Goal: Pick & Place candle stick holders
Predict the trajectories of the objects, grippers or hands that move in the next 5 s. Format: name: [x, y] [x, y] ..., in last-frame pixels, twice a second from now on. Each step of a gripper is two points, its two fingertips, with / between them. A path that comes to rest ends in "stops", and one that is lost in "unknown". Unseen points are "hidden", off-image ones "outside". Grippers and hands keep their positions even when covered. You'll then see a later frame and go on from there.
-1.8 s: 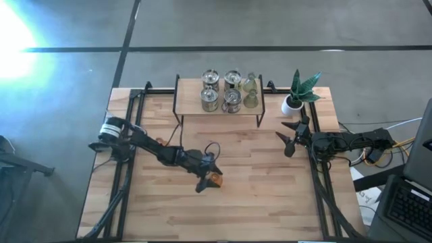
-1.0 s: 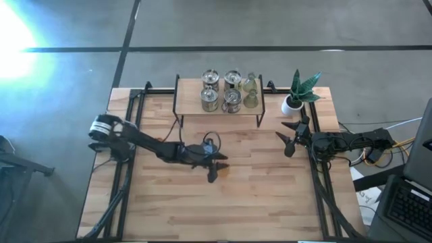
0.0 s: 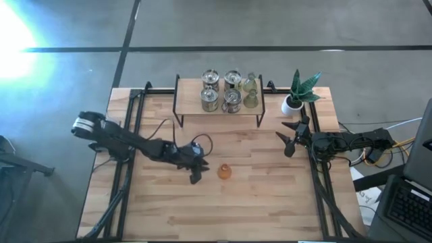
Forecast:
orange glass candle holder: [224, 172] [224, 172] [225, 172] [227, 173] [224, 171] [214, 152] [196, 106] [191, 78] [190, 75] [190, 81] [189, 82]
robot's left gripper: [210, 163]/[211, 167] [213, 160]/[214, 174] [225, 165]/[225, 180] [232, 167]/[231, 177] [231, 166]/[231, 171] [218, 147]/[219, 152] [193, 95]/[196, 98] [188, 68]/[192, 71] [187, 68]/[192, 70] [188, 73]/[192, 75] [189, 76]/[193, 78]

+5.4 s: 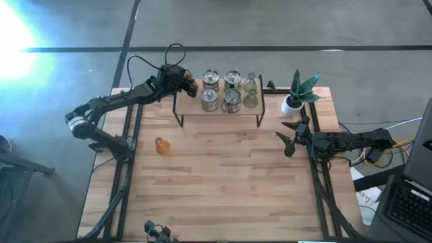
robot's left gripper: [189, 76]/[193, 79] [189, 78]/[193, 80] [187, 80]/[195, 84] [185, 78]/[196, 84] [180, 78]/[190, 85] [177, 103]/[180, 111] [134, 134]/[141, 141] [135, 143]/[141, 151] [136, 143]/[140, 152] [138, 147]/[142, 157] [148, 146]/[153, 155]

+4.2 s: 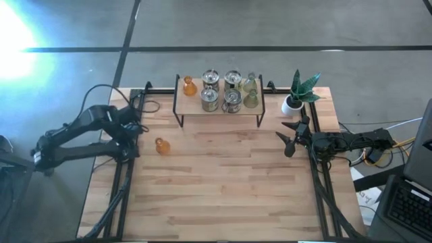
orange glass candle holder: [162, 146] [162, 146] [162, 146] [162, 146] [162, 146] [162, 147] [161, 147] [158, 149] [155, 153] stops
robot's left gripper: [137, 146]/[141, 155] [139, 147]/[144, 156] [150, 148]/[155, 157] [153, 145]/[160, 153] [155, 141]/[164, 148] [161, 140]/[170, 145] [162, 140]/[168, 144] [164, 140]/[169, 143] [169, 138]/[172, 140] [152, 137]/[157, 143] [145, 142]/[150, 148]

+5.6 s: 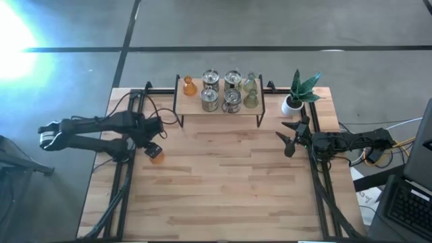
orange glass candle holder: [156, 155] [158, 155] [164, 152] [176, 135] [186, 112] [189, 104] [190, 102] [188, 100] stops
robot's left gripper: [149, 146]/[155, 151] [154, 150]/[156, 151] [161, 147]/[161, 148] [167, 133]/[167, 133] [184, 104]/[184, 104] [185, 97]/[185, 98] [184, 94]/[184, 94] stops

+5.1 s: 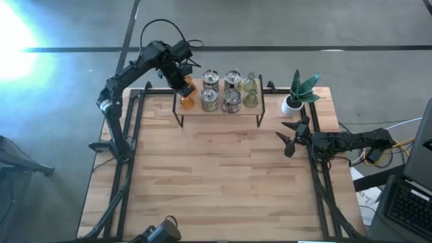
robot's left gripper: [183, 93]/[184, 94] [184, 91]/[186, 93] [182, 89]/[186, 93] [181, 87]/[185, 91] [187, 67]/[188, 70] [182, 62]/[182, 63] [188, 95]/[188, 97] [174, 118]/[174, 120] [164, 131]/[164, 133] [170, 138]/[170, 139] [170, 139]/[171, 141]

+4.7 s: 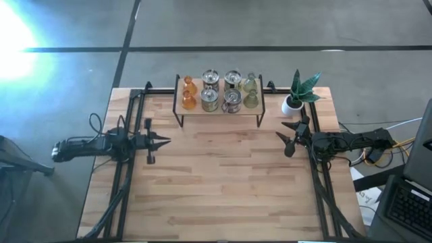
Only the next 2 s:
robot's right gripper: [276, 132]/[281, 124] [276, 132]/[281, 124] [276, 131]/[282, 122] [274, 144]/[274, 133] [271, 145]/[272, 135]

